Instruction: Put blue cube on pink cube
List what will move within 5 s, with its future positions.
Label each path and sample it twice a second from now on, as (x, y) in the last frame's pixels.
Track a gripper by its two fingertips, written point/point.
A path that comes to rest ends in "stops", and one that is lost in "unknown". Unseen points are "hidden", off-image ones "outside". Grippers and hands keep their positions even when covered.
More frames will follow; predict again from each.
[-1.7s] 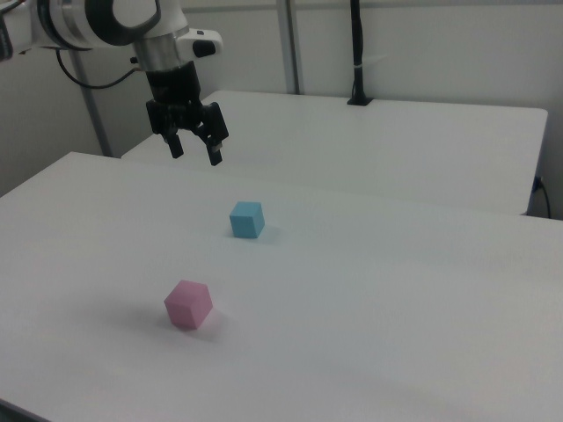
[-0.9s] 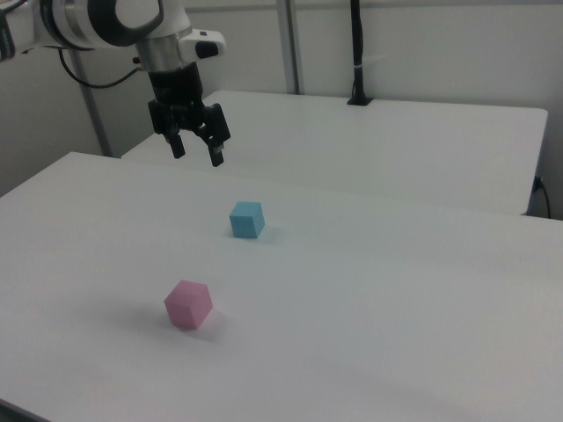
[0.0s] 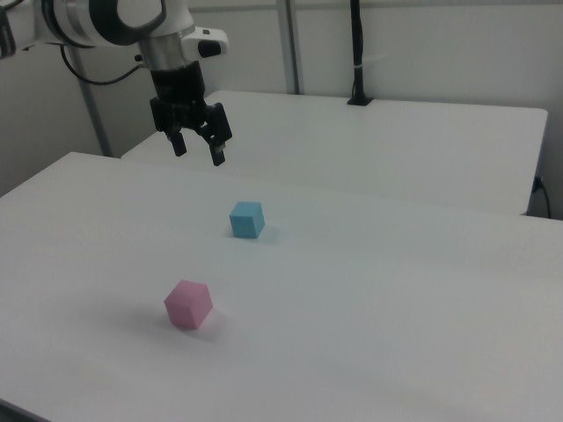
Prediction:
blue cube: (247, 220) (247, 220) (247, 220) (247, 220) (247, 220) (247, 220) (247, 220) (247, 220) (249, 214) (251, 209) (252, 202)
gripper: (220, 164)/(185, 156) (221, 164)/(186, 156) (221, 164)/(186, 155) (231, 169)/(195, 161) (245, 163)/(210, 157) (243, 173)/(209, 169) (257, 199)/(224, 196) (256, 212)/(224, 210) (261, 220)/(229, 219) (257, 221)/(237, 221) (264, 203)/(245, 203)

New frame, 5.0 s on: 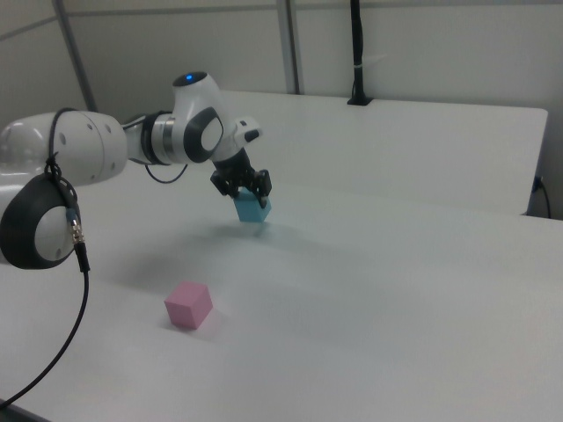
blue cube: (252, 204) (248, 163) (227, 145) (186, 154) (154, 166) (152, 195) (150, 223) (165, 245) (180, 267) (186, 278) (186, 280)
gripper: (265, 205)/(245, 205) (260, 162)/(239, 161) (257, 140)/(235, 138) (218, 144)/(195, 141) (157, 173)/(132, 169) (146, 196)/(121, 192) (164, 227)/(140, 222) (191, 257)/(168, 253) (201, 272)/(178, 268) (202, 282)/(177, 278) (208, 279)/(171, 273)

